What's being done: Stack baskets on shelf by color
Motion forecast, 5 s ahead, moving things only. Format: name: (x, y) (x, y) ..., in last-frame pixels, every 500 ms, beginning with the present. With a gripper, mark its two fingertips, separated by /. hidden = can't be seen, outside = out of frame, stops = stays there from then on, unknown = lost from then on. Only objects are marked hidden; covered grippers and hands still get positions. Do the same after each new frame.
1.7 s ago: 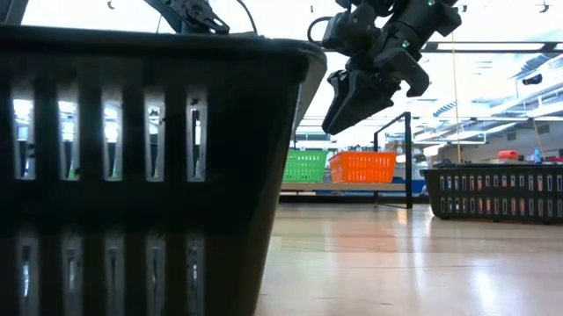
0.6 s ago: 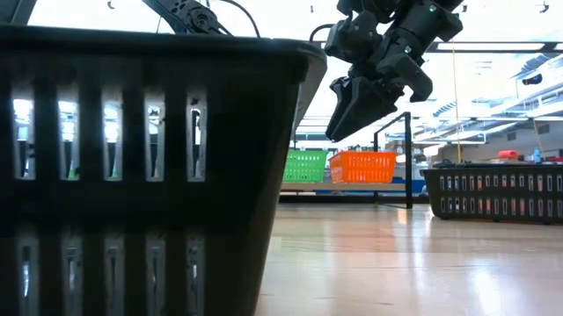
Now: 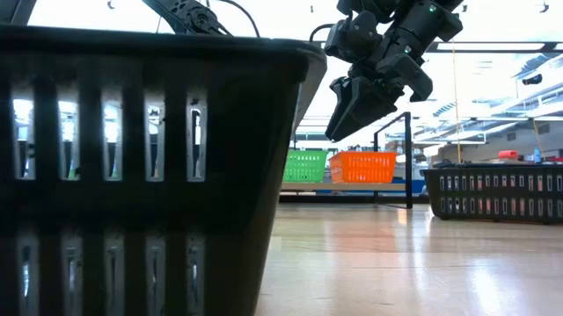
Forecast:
robot's left gripper: (230, 166)/(230, 167) (229, 166)/(229, 166) (226, 167)/(226, 167) (225, 167)/(225, 167) (225, 167)/(225, 167) (224, 167)/(224, 168) (226, 162)/(225, 163) (227, 128)/(225, 128) (153, 115)/(150, 113) (128, 133)/(131, 134) (108, 159)/(112, 160)

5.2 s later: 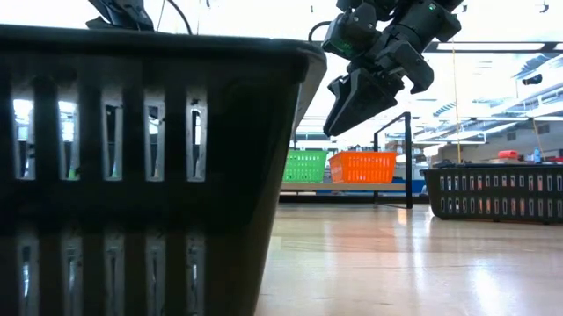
green plastic basket: (88, 186) (88, 186) (88, 186) (125, 132) (158, 90) hidden hidden (289, 122) (292, 127) stops
robot's left gripper: (108, 161)/(113, 162) (105, 179)/(106, 182) (106, 181)/(106, 181) (126, 127)/(126, 127) (180, 68)/(180, 68) (227, 89)/(226, 89) (261, 87)/(261, 87) (290, 102)/(291, 102) (297, 121)/(297, 121) (293, 123)/(293, 123) (293, 123)/(293, 123)
robot's right gripper: (333, 133)/(326, 134) (337, 136)/(329, 137) (339, 137)/(331, 138) (339, 138)/(331, 139) (340, 138)/(332, 139) (366, 116)/(363, 117) (373, 72)/(374, 74) (378, 82)/(379, 83) stops

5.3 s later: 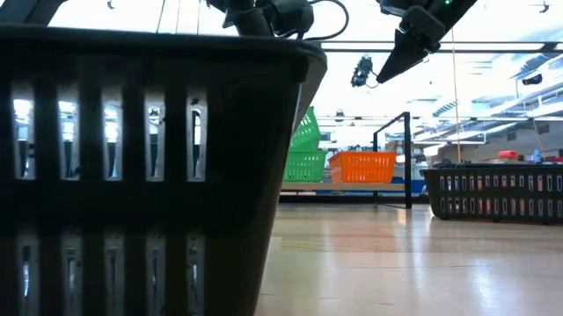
green plastic basket: (292, 130) (294, 137) (298, 162) stops
robot's left gripper: (294, 122)/(295, 123) (293, 121)/(295, 123) (291, 116)/(293, 118) (307, 45)/(309, 41) (274, 36)/(276, 30) (249, 8)/(250, 1) (237, 29)/(237, 24) (231, 26)/(231, 22) stops
robot's right gripper: (378, 82)/(379, 83) (378, 82)/(379, 83) (378, 82)/(379, 83) (384, 84)/(384, 87) (394, 99)/(392, 102) (413, 74)/(413, 80) (499, 107)/(492, 107) (537, 150)/(528, 146) (527, 169)/(520, 164) (510, 177)/(505, 173) (516, 182)/(514, 181)

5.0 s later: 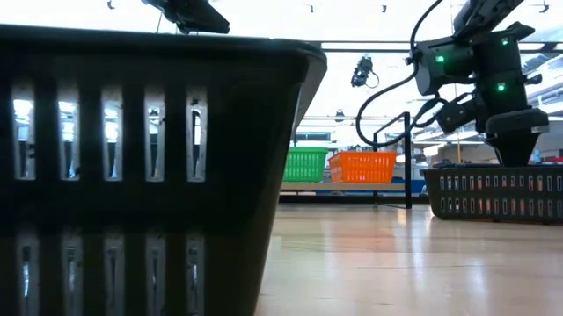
orange plastic basket: (508, 192) (500, 156) (479, 117) (401, 77) (364, 101) (356, 123) (357, 133) (360, 139) (363, 156) (363, 163) (363, 163)
robot's left gripper: (229, 29)/(229, 25) (229, 30)/(229, 25) (228, 32)/(227, 28) (228, 32)/(227, 28) (226, 35)/(225, 31) (225, 37)/(224, 33) (225, 38)/(224, 34) (224, 38)/(223, 34) (224, 38)/(223, 34) (224, 39)/(223, 35) (210, 52)/(209, 45)
robot's right gripper: (516, 182)/(514, 181) (508, 169)/(508, 169) (458, 89)/(458, 89) (395, 56)/(395, 56) (354, 86)/(354, 86) (347, 106)/(347, 106) (353, 119)/(353, 119) (355, 127)/(355, 127) (354, 128)/(354, 128) (352, 128)/(351, 127) (332, 121)/(331, 122)

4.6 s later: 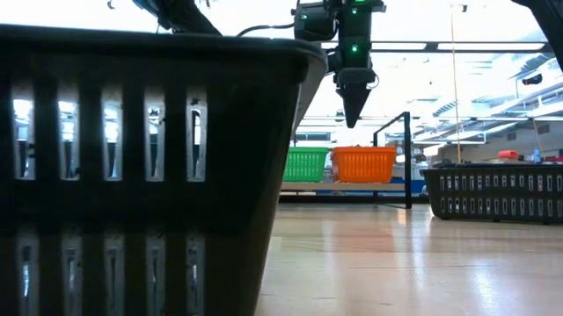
black plastic basket: (145, 171) (145, 171) (145, 171) (145, 171) (145, 171) (145, 171) (142, 176) (180, 157) (228, 131) (255, 118) (248, 126)
robot's left gripper: (223, 41)/(221, 37) (206, 47)/(205, 39) (164, 44)/(148, 36) (115, 31)/(73, 29) outside outside outside (50, 197)/outside (187, 114)/(186, 114) (230, 94)/(230, 94) (225, 86)/(225, 86)
robot's right gripper: (352, 128)/(351, 127) (318, 110)/(317, 112) (329, 82)/(328, 87) (361, 45)/(356, 56) outside outside outside outside outside (440, 28)/(433, 38) (432, 95)/(426, 99)

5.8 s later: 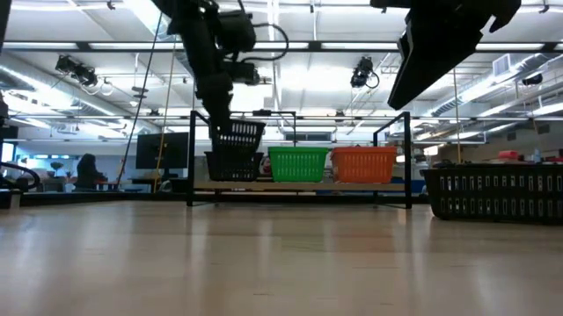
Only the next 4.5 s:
black plastic basket: (238, 139) (239, 148) (238, 162) (238, 162) (237, 164) (235, 164) stops
robot's left gripper: (230, 133)/(230, 133) (234, 140)/(234, 140) (229, 142)/(229, 142) (227, 162)/(226, 162) (225, 162)/(224, 162) (218, 162)/(218, 163) (218, 162)/(218, 163) (216, 163)/(214, 164) (222, 140)/(220, 141) (199, 96)/(196, 92)

